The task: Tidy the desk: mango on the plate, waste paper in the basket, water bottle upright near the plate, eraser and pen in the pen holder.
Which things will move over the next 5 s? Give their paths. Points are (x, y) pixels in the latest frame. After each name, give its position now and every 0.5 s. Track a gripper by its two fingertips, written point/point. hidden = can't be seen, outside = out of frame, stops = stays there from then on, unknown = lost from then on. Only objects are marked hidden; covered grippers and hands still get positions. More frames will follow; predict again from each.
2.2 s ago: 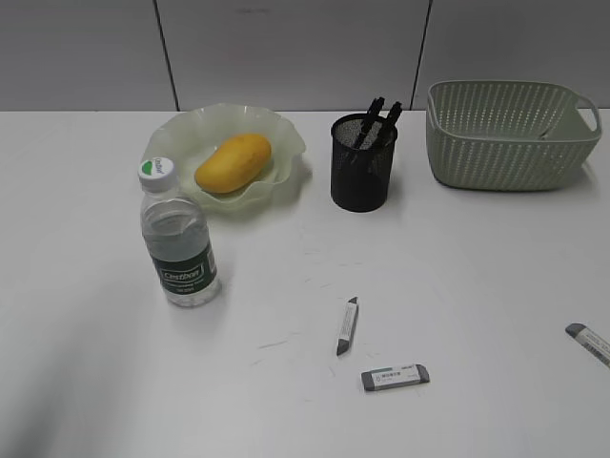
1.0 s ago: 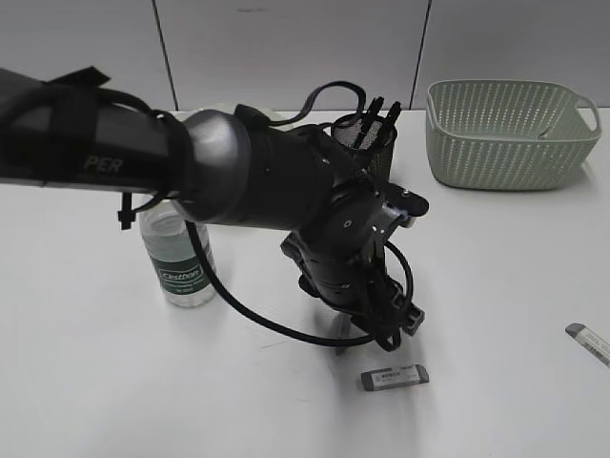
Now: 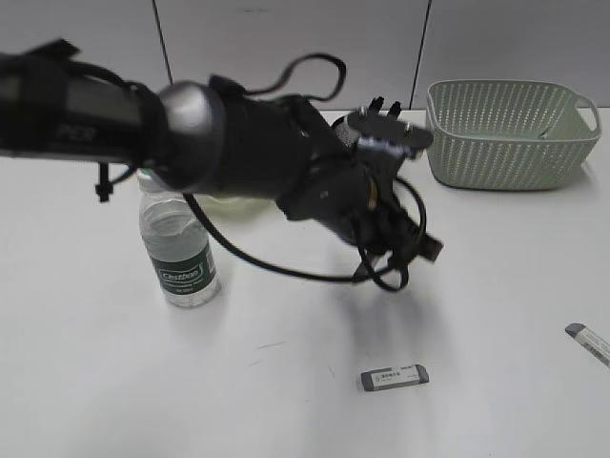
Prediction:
grey and white eraser: (370, 261) (369, 158) (366, 124) (360, 144) stops
grey and white eraser: (592, 346) (592, 346) (592, 346) (592, 346) (592, 346) (592, 346) (592, 346) (592, 346) (592, 346) hidden (579, 337)
robot's left gripper: (383, 234)/(389, 237) (389, 23)/(395, 24) (376, 76)/(395, 80) (298, 35)/(323, 40) (53, 95)/(94, 113) outside stops
robot's right gripper: outside outside outside outside outside outside outside outside outside (576, 354)/(608, 337) (574, 332)/(582, 329)

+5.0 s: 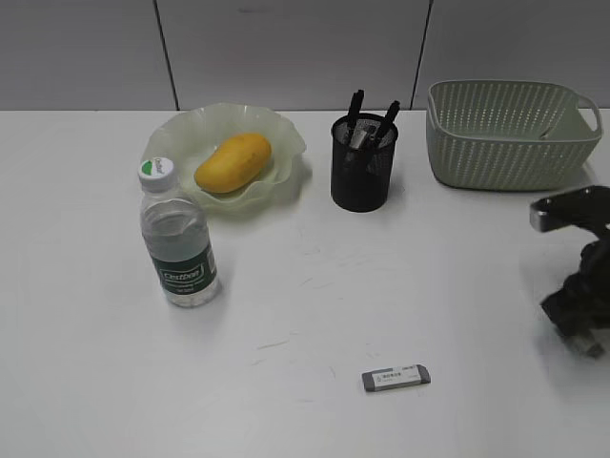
robot's left gripper: outside outside outside outside outside outside (37, 74)/(72, 85) (369, 289)/(407, 327) (405, 347)/(429, 398) (413, 374)/(419, 387) (451, 206)/(460, 217)
robot's right gripper: (574, 332)/(582, 329) (448, 28)/(457, 26) (363, 103)/(371, 101) (352, 98)/(384, 88) (505, 128)/(545, 108) outside stops

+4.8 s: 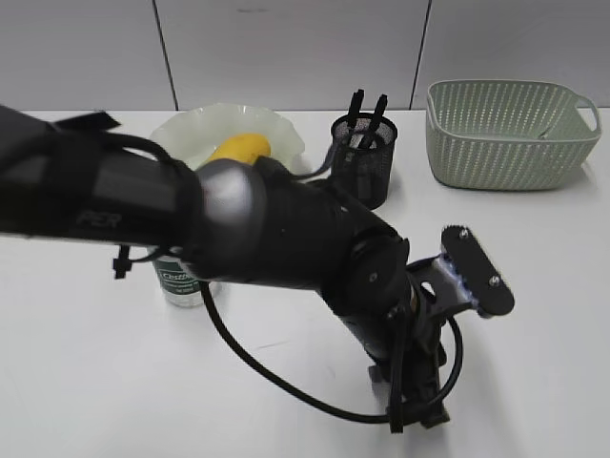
grey and white eraser: (401, 371) hidden (362, 136) hidden hidden hidden hidden hidden hidden hidden hidden
robot's left gripper: (418, 361)/(424, 375) (397, 44)/(407, 51) (378, 69)/(387, 74) (369, 79)/(391, 92) (327, 9)/(348, 20) (11, 103)/(34, 119) outside stops

